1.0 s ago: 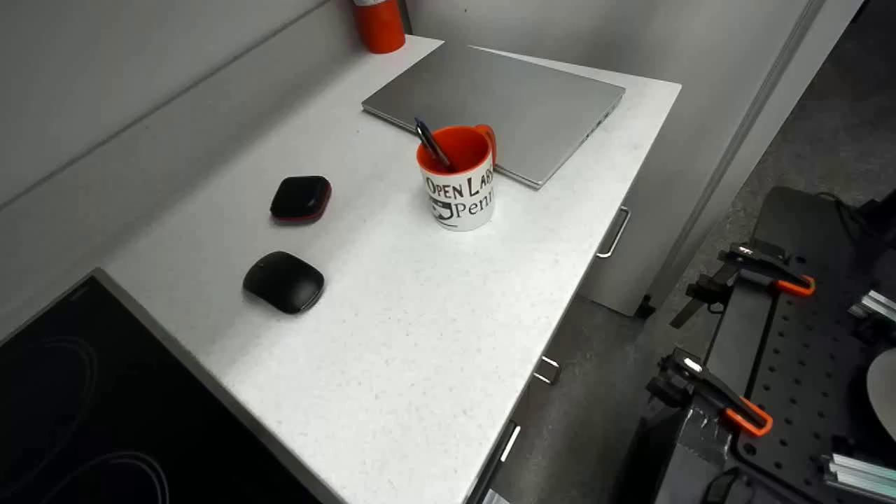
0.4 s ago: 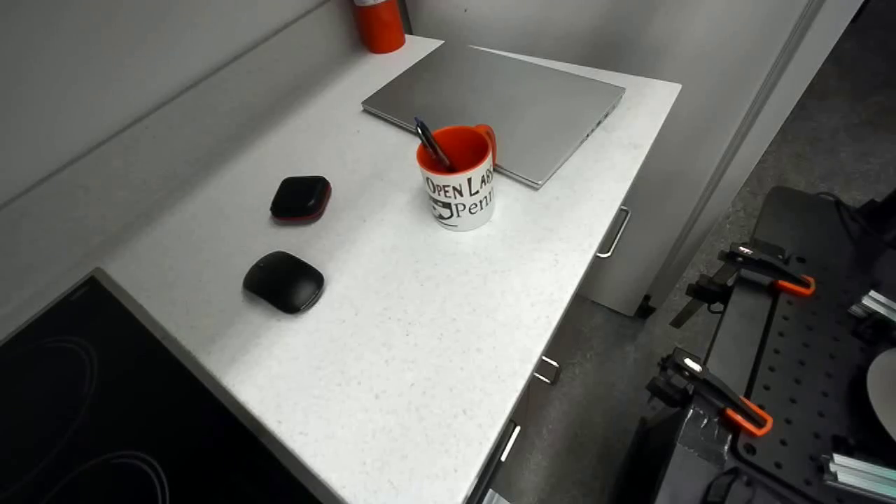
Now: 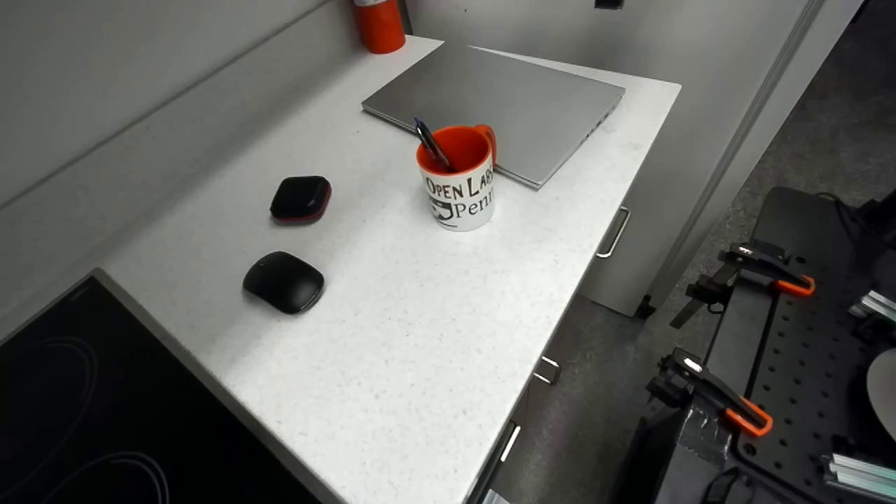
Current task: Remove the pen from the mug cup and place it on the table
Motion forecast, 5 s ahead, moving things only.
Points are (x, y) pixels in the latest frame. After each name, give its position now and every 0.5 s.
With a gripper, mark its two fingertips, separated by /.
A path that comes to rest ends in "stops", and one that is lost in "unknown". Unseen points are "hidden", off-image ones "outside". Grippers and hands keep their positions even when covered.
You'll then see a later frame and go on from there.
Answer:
black pen: (442, 160) (442, 160) (442, 160) (442, 160) (442, 160) (442, 160) (442, 160) (442, 160) (442, 160) (442, 161) (429, 132)
gripper: outside/(611, 5) (561, 44)/(523, 75) (547, 57)/(510, 89) (504, 69)/(462, 108) (467, 65)/(422, 111) (454, 76)/(408, 124) (455, 85)/(410, 133) (445, 103)/(398, 149) (437, 125)/(409, 151) (430, 136)/(421, 144) (414, 101)/(405, 110)

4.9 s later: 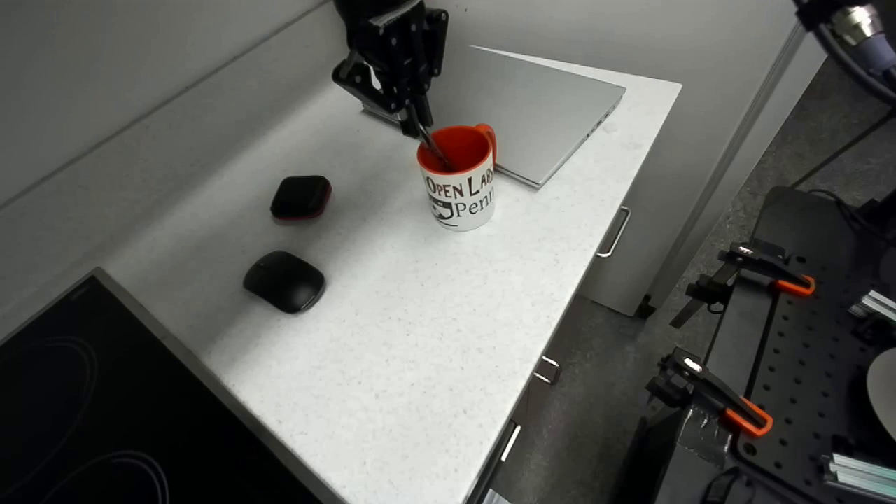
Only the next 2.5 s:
black pen: (438, 153) (402, 83) (363, 132) (379, 211) (386, 246) (391, 252)
gripper: (424, 123)/(415, 131) (377, 14)/(365, 22) (337, 66)/(324, 73) (358, 163)/(347, 170) (365, 207)/(356, 214) (365, 215)/(352, 226)

